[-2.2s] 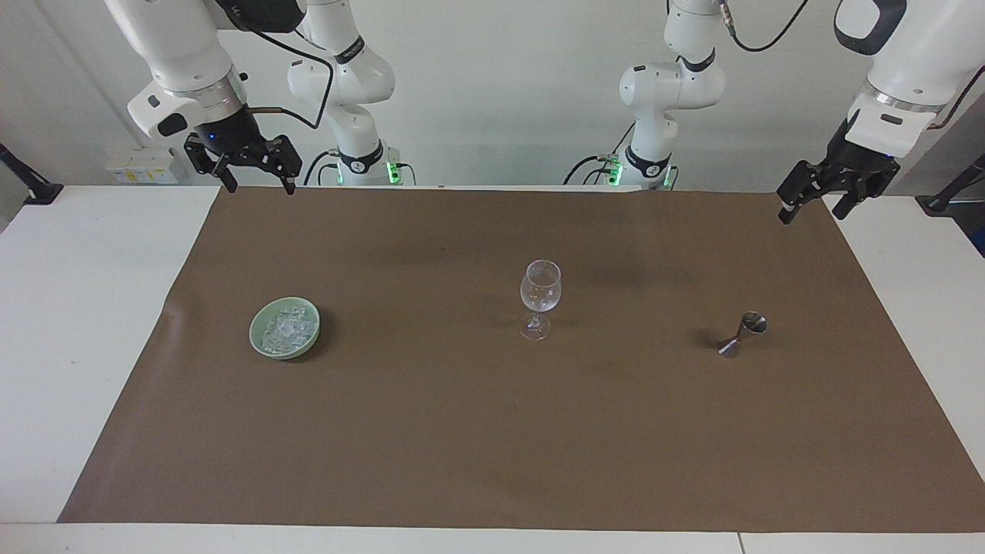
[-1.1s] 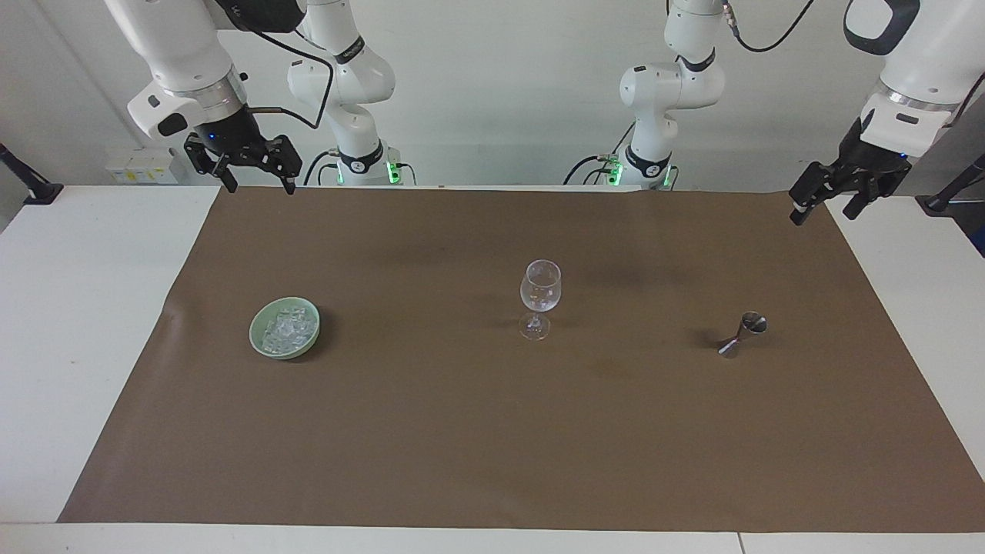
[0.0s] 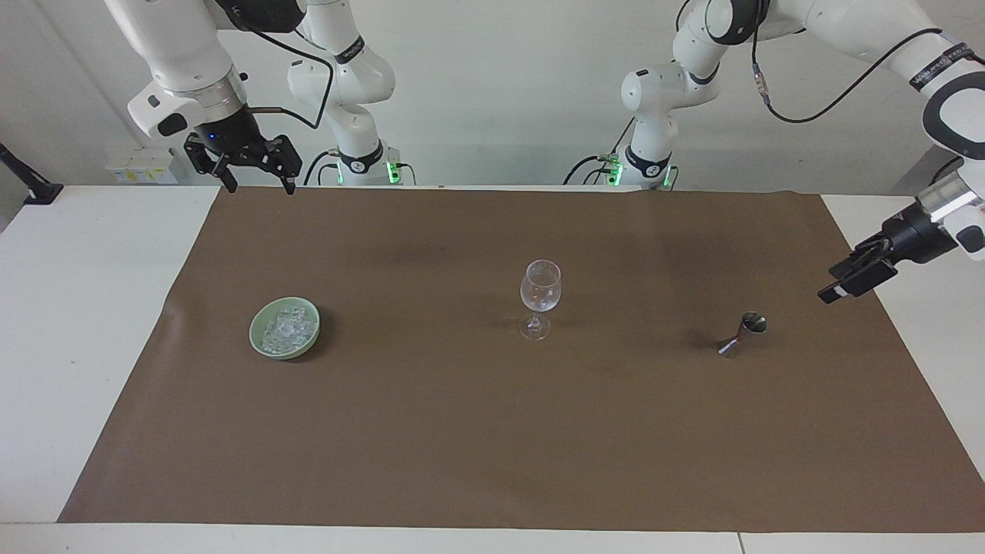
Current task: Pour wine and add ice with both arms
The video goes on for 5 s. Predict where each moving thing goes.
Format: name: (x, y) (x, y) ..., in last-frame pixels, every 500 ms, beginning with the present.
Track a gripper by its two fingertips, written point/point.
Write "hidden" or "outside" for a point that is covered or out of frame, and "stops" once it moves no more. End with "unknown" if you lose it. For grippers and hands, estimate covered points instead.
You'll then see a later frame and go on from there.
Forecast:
robot's left gripper: (825, 297)/(835, 275) (825, 327)/(808, 291) (821, 358)/(791, 319) (799, 358)/(769, 321) (775, 343)/(741, 312) (764, 336)/(727, 309) (761, 345)/(721, 320) (759, 349)/(719, 325) (749, 346)/(736, 339) stops

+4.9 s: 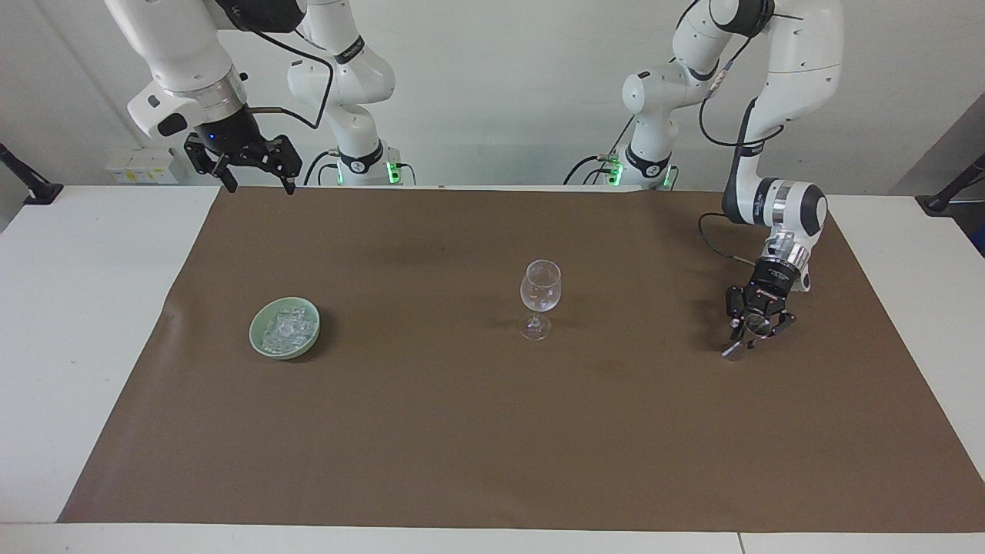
metal jigger: (745, 334) (743, 334) (745, 334) (753, 335) (733, 321) (677, 300) (631, 284) (606, 274) (595, 273) stops
robot's left gripper: (752, 348)/(736, 340) (748, 350)/(733, 343) (750, 350)/(737, 343) (757, 348)/(748, 344) (749, 338)/(738, 334) (679, 316)/(669, 311) (631, 299)/(621, 294) (614, 289)/(604, 285) (598, 284)/(591, 281) stops

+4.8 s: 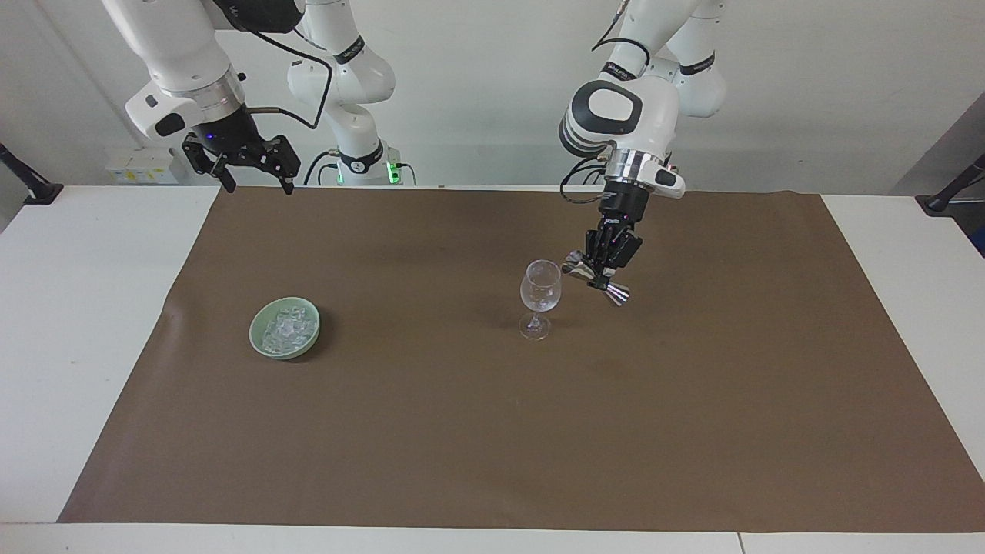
metal jigger: (596, 279) (593, 275) (585, 272) (585, 274) (584, 275) (579, 274) (570, 273) (573, 274) (593, 279) (618, 287) (669, 301)
robot's left gripper: (601, 290)/(594, 288) (596, 286)/(591, 285) (588, 284)/(585, 283) (587, 285)/(585, 285) (586, 286)/(585, 286) (580, 284)/(581, 285) (571, 283)/(574, 284) (573, 284)/(576, 285) (585, 284)/(586, 285) (623, 298)/(617, 297) (674, 317)/(663, 314)
robot's right gripper: (234, 189)/(288, 191) (234, 189)/(288, 191) (234, 189)/(288, 191) (234, 189)/(288, 191) (234, 189)/(288, 191) (234, 189)/(288, 191) (230, 188)/(284, 191) (223, 203)/(276, 206) (232, 239)/(286, 236) (245, 283)/(296, 268) (252, 315)/(299, 299)

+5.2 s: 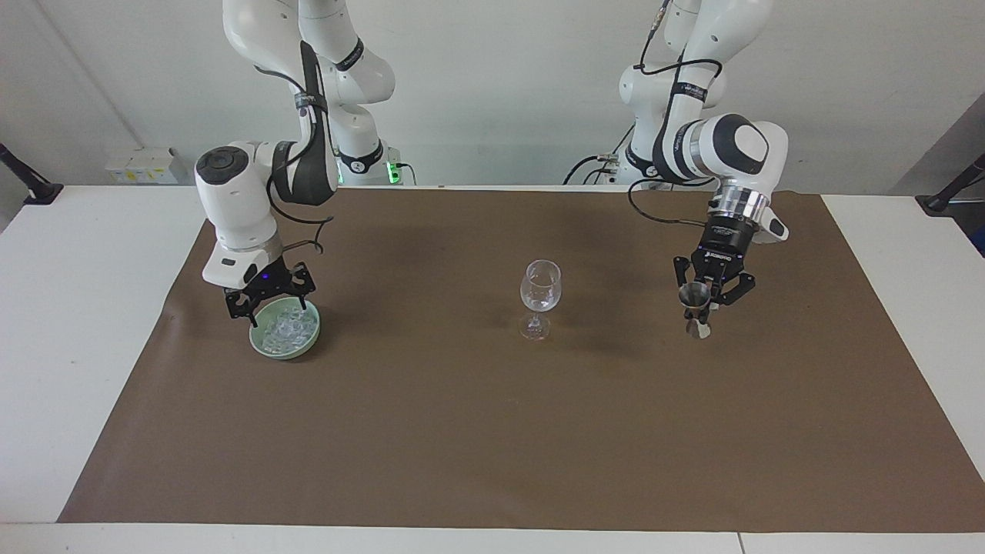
metal jigger: (696, 308) (739, 311) (749, 317) (742, 323) stops
clear ice cube: (283, 323) (283, 323) (283, 323) (285, 326) (288, 311) (297, 286) (391, 266) (493, 248) (530, 251) (537, 260) (548, 268)
robot's left gripper: (703, 323)/(691, 319) (740, 326)/(729, 322) (749, 331)/(739, 327) (743, 338)/(733, 334) (766, 340)/(727, 322) (776, 325)/(728, 312) (777, 289)/(724, 285) (799, 275)/(742, 276) (826, 282)/(770, 287) (832, 286)/(776, 291) (849, 283)/(795, 290)
robot's right gripper: (256, 324)/(301, 308) (264, 332)/(297, 321) (269, 331)/(297, 321) (278, 329)/(288, 326) (268, 323)/(279, 319) (291, 280)/(303, 279) (387, 260)/(399, 260) (490, 243)/(501, 242) (527, 248)/(537, 247) (535, 258)/(546, 256) (546, 266)/(556, 265)

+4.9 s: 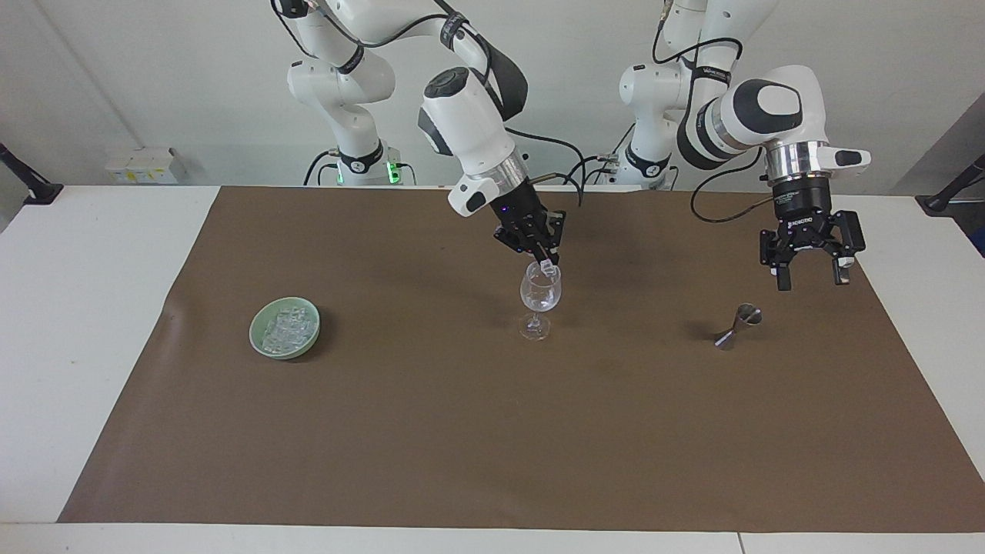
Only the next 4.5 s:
clear ice cube: (548, 268) (548, 269) (548, 274) (543, 299) stops
robot's left gripper: (845, 284)/(791, 290) (878, 283)/(828, 291) (901, 286)/(862, 293) (892, 299)/(870, 301) (849, 304)/(854, 297) (799, 277)/(834, 267) (777, 231)/(825, 229) (768, 210)/(822, 210) (754, 205)/(810, 207) (760, 205)/(814, 207)
robot's right gripper: (545, 264)/(555, 263) (546, 267)/(556, 266) (543, 268)/(557, 266) (534, 266)/(567, 261) (477, 276)/(522, 274) (361, 274)/(407, 278) (281, 250)/(330, 254) (223, 227)/(274, 229) (209, 215)/(260, 218) (204, 200)/(259, 204)

